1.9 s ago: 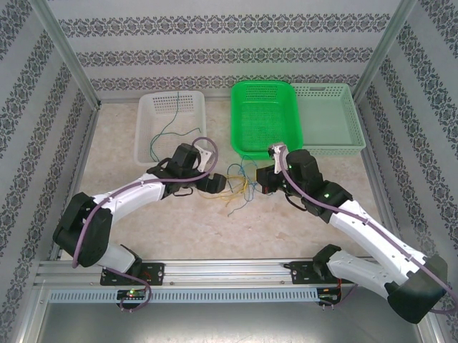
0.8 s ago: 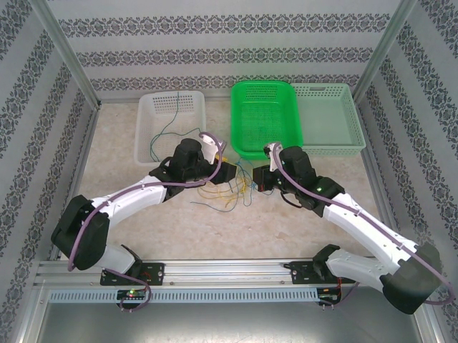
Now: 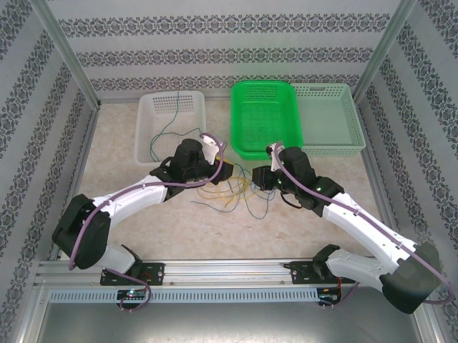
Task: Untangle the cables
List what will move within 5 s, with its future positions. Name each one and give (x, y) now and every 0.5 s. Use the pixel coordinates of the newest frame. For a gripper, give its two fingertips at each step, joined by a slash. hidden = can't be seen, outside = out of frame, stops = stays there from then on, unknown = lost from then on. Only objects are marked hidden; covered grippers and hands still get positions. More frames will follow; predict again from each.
blue cable: (258, 197) (258, 196) (258, 196) (258, 196) (258, 196) (258, 196) (257, 186) (255, 177) (252, 179) stops
blue cable: (227, 197) (227, 197) (227, 197) (227, 197) (227, 197) (227, 197) (229, 190) (230, 184) (228, 190) (230, 191) (232, 194)
teal blue cable: (238, 177) (237, 176) (237, 176) (237, 176) (237, 176) (237, 176) (242, 171) (246, 167) (240, 171) (240, 171) (233, 173)
robot's left gripper: (228, 163)/(234, 167) (217, 173)/(228, 179) (215, 174)/(228, 180) (211, 177)/(224, 184) (213, 196)/(224, 203) (234, 173)/(247, 178) (240, 185)/(241, 185) (241, 172)/(241, 172) (239, 181)/(240, 181) stops
robot's right gripper: (253, 173)/(257, 172) (267, 208)/(277, 210) (266, 218)/(272, 219) (266, 212)/(270, 213) (262, 201)/(270, 202) (264, 200)/(273, 202) (268, 197)/(278, 200) (267, 200)/(277, 203) (255, 193)/(271, 192) (246, 190)/(263, 184) (253, 180)/(253, 180)

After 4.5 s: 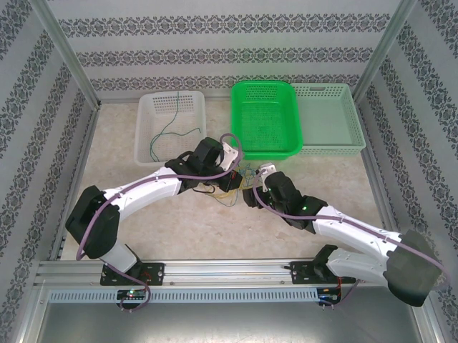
blue cable: (250, 179) (250, 179) (268, 174) (287, 154) (314, 129) (332, 127) (325, 133) (316, 135) (316, 139) stops
blue cable: (230, 191) (232, 194) (229, 195) (227, 195) (227, 195) (227, 195) (227, 196) (228, 196) (231, 198) (237, 202) (242, 206)
yellow cables: (228, 186) (230, 190) (219, 191) (212, 192) (212, 192) (212, 193) (213, 193) (214, 194) (216, 195) (223, 199) (229, 203)
robot's left gripper: (241, 181)/(242, 181) (242, 181)/(242, 181) (234, 178)/(235, 178) (229, 183)/(230, 184) (229, 184)/(230, 184) (230, 184)/(232, 185) (232, 186)/(233, 187) (233, 186)/(234, 186) (233, 184)/(235, 185) (233, 185)/(235, 185) (234, 181)/(236, 182)
robot's right gripper: (246, 190)/(263, 184) (253, 180)/(253, 180) (272, 176)/(273, 176) (297, 130)/(298, 130) (331, 89)/(332, 89) (350, 79)/(351, 79) (331, 92)/(332, 93) (318, 103)/(337, 109) (287, 119)/(306, 122) (248, 166)/(262, 169) (246, 172)/(259, 176)

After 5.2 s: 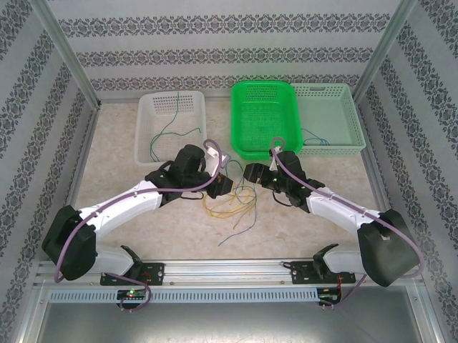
blue cable: (245, 208) (245, 208) (245, 207) (245, 194) (281, 150) (308, 123) (320, 115) (319, 116) (316, 118) stops
robot's left gripper: (233, 183)/(234, 184) (228, 186)/(231, 188) (227, 185)/(231, 187) (226, 185)/(230, 187) (227, 187)/(230, 189) (227, 188)/(231, 190) (227, 188)/(231, 190) (228, 191)/(231, 192) (228, 190)/(231, 192) (227, 190)/(231, 191) (221, 185)/(230, 189)
robot's right gripper: (245, 170)/(259, 175) (246, 179)/(261, 183) (239, 183)/(250, 183) (247, 166)/(248, 165) (286, 109)/(286, 109) (330, 80)/(331, 80) (344, 75)/(345, 75) (345, 78)/(345, 79) (323, 101)/(338, 106) (302, 108)/(321, 114) (266, 170)/(280, 173)

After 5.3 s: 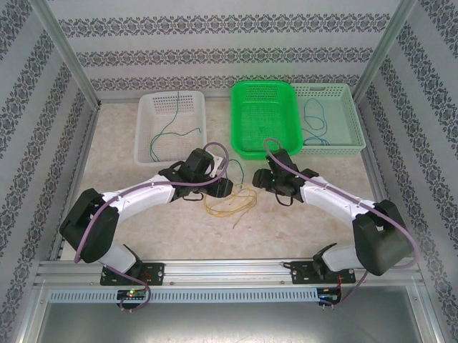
teal blue cable: (234, 172) (234, 172) (235, 171) (235, 169) (234, 171) (232, 173) (231, 175) (231, 176) (233, 176) (235, 176) (237, 185)
yellow cables: (232, 204) (232, 204) (238, 205) (248, 208) (251, 210) (253, 211) stops
robot's left gripper: (217, 183)/(230, 187) (216, 179)/(230, 184) (220, 180)/(234, 183) (220, 181)/(234, 183) (222, 178)/(234, 179) (222, 179)/(223, 179) (217, 185)/(218, 185) (221, 175)/(222, 175) (227, 175)/(227, 175) (225, 174)/(225, 174) (219, 172)/(219, 172)
robot's right gripper: (258, 180)/(271, 184) (255, 186)/(268, 191) (266, 192)/(267, 192) (280, 197)/(280, 197) (283, 200)/(284, 200) (285, 200)/(286, 200) (278, 189)/(294, 193) (258, 184)/(273, 187) (241, 176)/(254, 179) (239, 175)/(240, 176) (242, 200)/(242, 200)

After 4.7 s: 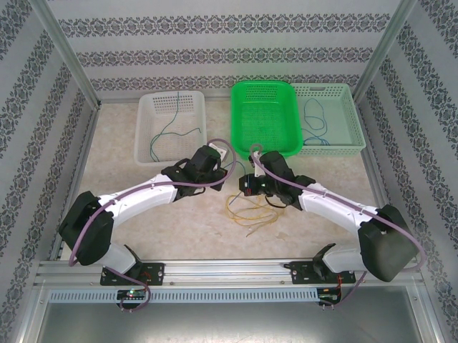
teal blue cable: (235, 176) (237, 189) (246, 180) (288, 140) (326, 116) (325, 126) stops
yellow cables: (255, 211) (255, 211) (255, 211) (255, 211) (255, 211) (255, 211) (255, 211) (255, 209) (255, 207) (255, 204) (260, 192)
robot's left gripper: (221, 172)/(222, 172) (219, 171)/(219, 171) (204, 159)/(218, 169) (192, 156)/(217, 168) (195, 161)/(218, 174) (196, 165)/(219, 179) (208, 175)/(227, 188) (220, 187)/(233, 202) (225, 190)/(236, 204) (233, 193)/(234, 194) (235, 179)/(235, 180)
robot's right gripper: (239, 184)/(240, 184) (239, 205)/(240, 205) (247, 197)/(247, 197) (294, 153)/(295, 153) (328, 124)/(328, 124) (326, 119)/(341, 126) (309, 132)/(325, 139) (301, 165)/(317, 172) (302, 170)/(317, 179) (303, 173)/(318, 182) (297, 188)/(309, 198)

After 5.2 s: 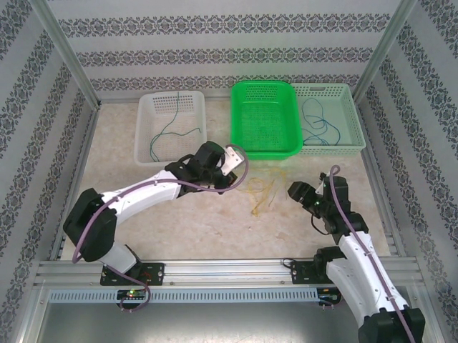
yellow cables: (262, 187) (261, 186) (261, 186) (259, 187) (249, 190) (246, 188) (245, 188) (245, 189) (243, 189) stops
robot's left gripper: (235, 176)/(235, 176) (233, 175)/(234, 176) (232, 173)/(233, 173) (226, 171)/(226, 171) (215, 171)/(215, 172) (211, 171)/(211, 171) (215, 173)/(216, 173) stops
robot's right gripper: (291, 188)/(303, 197) (270, 191)/(284, 196) (270, 190)/(274, 191) (280, 194)/(281, 194) (266, 199)/(267, 199) (265, 197)/(275, 190) (261, 186)/(274, 182) (243, 200)/(254, 194) (249, 196)/(249, 196) (249, 191)/(255, 189) (247, 198)/(257, 195)

